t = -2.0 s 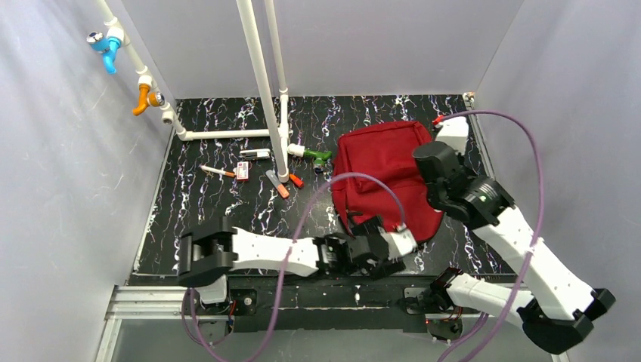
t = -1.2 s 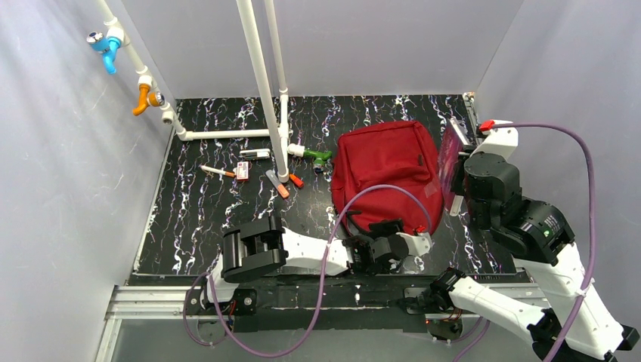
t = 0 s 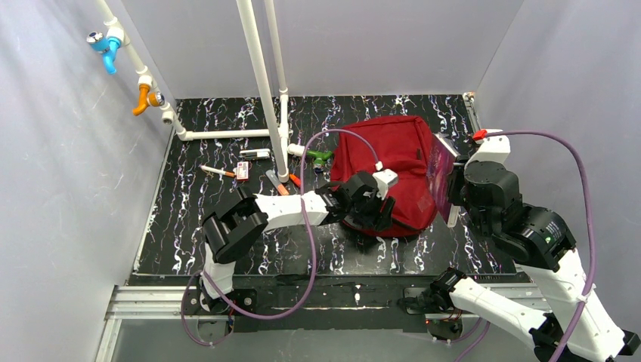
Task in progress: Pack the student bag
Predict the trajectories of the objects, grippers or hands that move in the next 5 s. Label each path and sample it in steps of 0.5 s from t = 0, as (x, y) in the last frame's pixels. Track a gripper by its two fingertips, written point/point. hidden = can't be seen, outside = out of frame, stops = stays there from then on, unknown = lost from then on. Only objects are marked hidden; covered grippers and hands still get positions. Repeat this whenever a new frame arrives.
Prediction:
red backpack: (386, 175) (387, 175) (390, 176) (393, 176) (392, 182) (392, 185) (390, 189) (388, 191) stops
purple book: (444, 178) (444, 184) (454, 202) (417, 228) (410, 210) (404, 203) (395, 200) (384, 196) (379, 194) (375, 189) hidden
left gripper: (392, 201)/(387, 222) (389, 206)/(385, 214) (380, 173)/(377, 181) (387, 164)/(383, 172) (382, 168)/(379, 176) (383, 168)/(380, 176) (386, 167)/(383, 175) (384, 168)/(381, 176) (381, 172)/(378, 179) (382, 179)/(379, 186) (383, 183)/(380, 190)
right gripper: (449, 177)/(457, 179) (449, 183)/(457, 185) (457, 201)/(465, 203) (430, 220)/(435, 228) (428, 210)/(434, 218) (423, 206)/(428, 213) (414, 205)/(418, 212) (402, 206)/(405, 213) (391, 209)/(394, 216) (382, 207)/(386, 214) (381, 207)/(386, 215)

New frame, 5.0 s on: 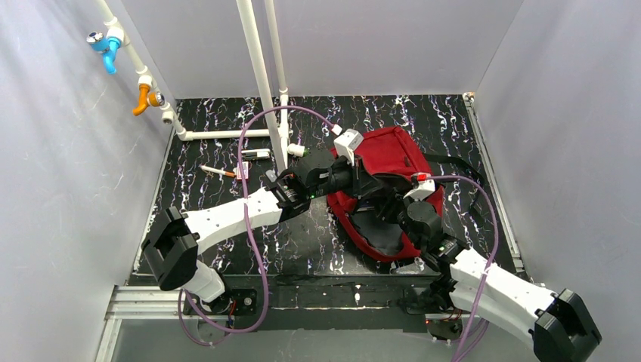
left gripper: (383, 183)/(380, 190) (375, 187)/(371, 194) (364, 188)/(370, 215) (351, 194)/(358, 224) (340, 199)/(344, 223) (331, 204)/(331, 222) (332, 208)/(335, 225) (332, 218)/(335, 226) (333, 219)/(336, 226) stops
right gripper: (381, 207)/(387, 215) (394, 202)/(403, 217) (392, 195)/(401, 213) (376, 202)/(383, 220) (361, 213)/(364, 228) (346, 222)/(345, 236) (345, 226)/(345, 238) stops

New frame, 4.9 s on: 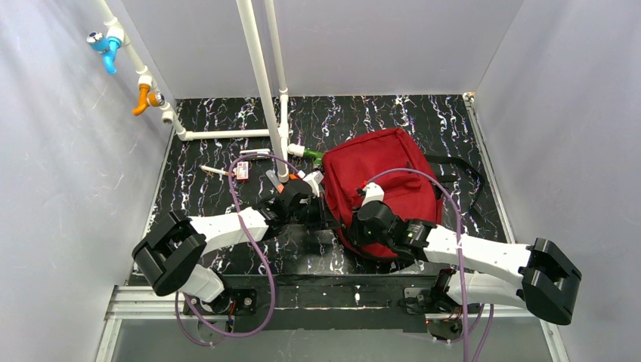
red backpack: (384, 193) (384, 193) (384, 193) (384, 193) (384, 193) (384, 193) (388, 191) (396, 185) (394, 182) (395, 181) (396, 175)
left gripper: (337, 221)/(339, 227) (338, 220)/(339, 226) (338, 220)/(340, 226) (338, 221)/(340, 227) (337, 222)/(339, 228) (334, 214)/(338, 226) (340, 201)/(344, 214) (357, 185)/(355, 195) (348, 191)/(348, 204) (355, 199)/(354, 208) (355, 175)/(351, 185)
right gripper: (347, 228)/(350, 238) (343, 226)/(347, 236) (343, 227)/(347, 236) (344, 232)/(348, 240) (345, 230)/(348, 239) (348, 231)/(351, 239) (354, 232)/(358, 240) (361, 233)/(365, 241) (356, 232)/(360, 240) (357, 231)/(361, 239) (363, 224)/(367, 232)

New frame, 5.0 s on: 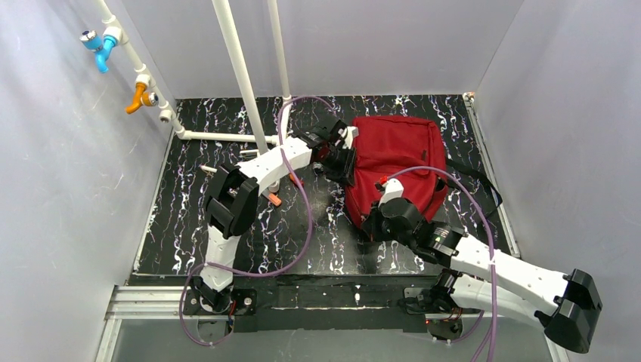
red backpack: (396, 175) (394, 175) (394, 175) (393, 176) (384, 177) (384, 177) (378, 178) (366, 182) (364, 185) (359, 189) (359, 194)
left gripper: (355, 174)/(351, 184) (342, 198)/(333, 213) (363, 216)/(355, 227) (372, 214)/(370, 223) (343, 206)/(344, 214) (370, 217)/(366, 227) (367, 215)/(365, 223) (343, 212)/(343, 220) (352, 223)/(348, 233) (355, 222)/(354, 231) (363, 231)/(362, 240)
right gripper: (364, 224)/(368, 232) (364, 216)/(368, 224) (364, 217)/(368, 225) (374, 217)/(378, 225) (385, 208)/(389, 216) (385, 209)/(389, 217) (386, 206)/(390, 214) (386, 205)/(391, 212) (387, 210)/(392, 217) (394, 210)/(399, 216) (406, 192)/(407, 208)

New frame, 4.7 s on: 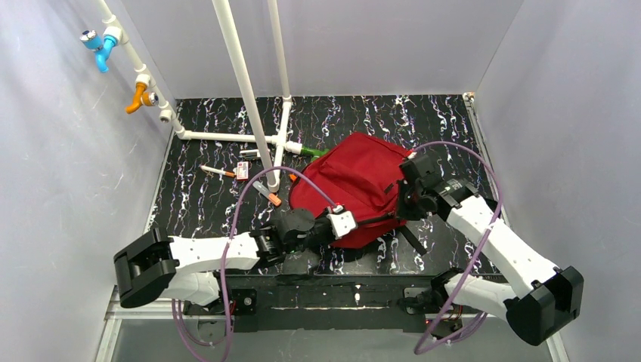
red backpack: (357, 190) (361, 197) (364, 202) (364, 206) stops
left gripper: (357, 222)/(357, 230) (367, 236)/(364, 245) (372, 244)/(365, 255) (367, 239)/(351, 257) (361, 249)/(350, 262) (363, 256)/(355, 267) (365, 256)/(357, 267) (367, 258)/(357, 269) (365, 244)/(360, 260) (345, 202)/(362, 228) (340, 202)/(353, 227)
right gripper: (397, 210)/(402, 216) (412, 181)/(409, 204) (418, 165)/(411, 197) (409, 175)/(398, 200) (397, 177)/(387, 195) (362, 170)/(356, 184) (335, 164)/(331, 176) (332, 154)/(330, 173) (355, 143)/(351, 175) (377, 164)/(363, 191) (380, 187)/(363, 211)

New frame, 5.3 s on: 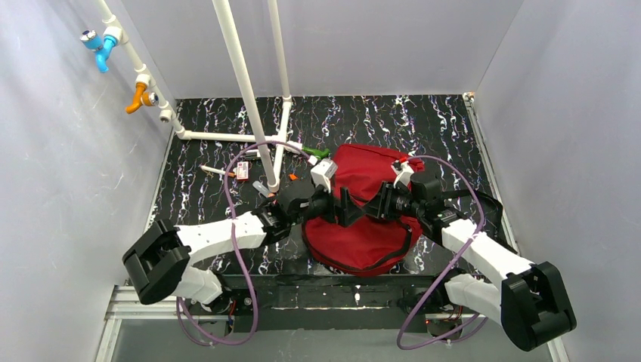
left gripper: (346, 189)/(363, 214) (333, 173)/(351, 196) (348, 188)/(356, 198) (350, 196)/(355, 202) (348, 197)/(352, 203) (342, 197)/(346, 203) (341, 195)/(345, 201) (320, 172)/(329, 191) (274, 188)/(282, 217) (276, 190)/(284, 205) (279, 188)/(287, 196)
right gripper: (380, 189)/(363, 211) (380, 188)/(364, 211) (379, 196)/(371, 211) (370, 196)/(368, 205) (342, 194)/(344, 203) (327, 196)/(329, 204) (333, 194)/(336, 202) (338, 186)/(341, 194) (340, 183)/(343, 191) stops

